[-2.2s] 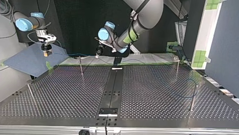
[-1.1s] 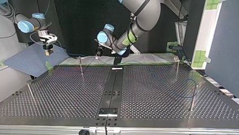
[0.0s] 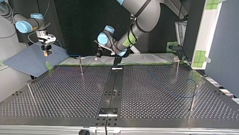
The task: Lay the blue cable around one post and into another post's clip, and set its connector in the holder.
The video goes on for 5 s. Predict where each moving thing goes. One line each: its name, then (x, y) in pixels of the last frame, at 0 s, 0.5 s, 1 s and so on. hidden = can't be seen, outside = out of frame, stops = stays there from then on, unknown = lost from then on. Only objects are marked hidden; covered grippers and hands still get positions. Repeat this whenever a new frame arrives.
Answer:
robot's left gripper: (96, 59) (97, 61) (97, 61) (97, 60) (97, 60) (97, 63) (99, 59) (98, 52) (99, 53) (97, 57) (98, 58)

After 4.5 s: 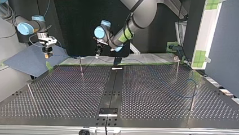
robot's left gripper: (97, 57) (98, 58) (98, 60) (98, 60) (98, 61) (98, 60) (97, 64) (98, 64) (97, 62) (94, 60) (92, 52)

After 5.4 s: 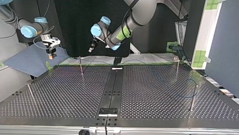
robot's left gripper: (91, 50) (91, 50) (92, 50) (92, 51) (92, 52) (94, 52) (93, 49) (96, 49) (108, 54) (117, 56) (123, 47)

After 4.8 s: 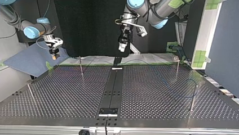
blue cable with connector: (135, 60) (135, 59) (135, 59) (135, 59) (134, 60) (132, 62) (130, 64) (126, 65) (125, 65) (123, 65) (121, 65)
robot's left gripper: (121, 50) (125, 42) (132, 34) (137, 27) (140, 24) (140, 25) (141, 25) (141, 25) (142, 25) (143, 26) (144, 27)
robot's right gripper: (56, 57) (57, 57) (57, 57) (56, 57) (53, 60) (51, 63) (48, 67) (37, 69) (32, 69) (28, 70) (23, 71)

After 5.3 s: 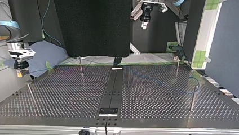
robot's right gripper: (23, 74) (24, 77) (28, 77) (29, 79) (31, 79) (30, 80) stops

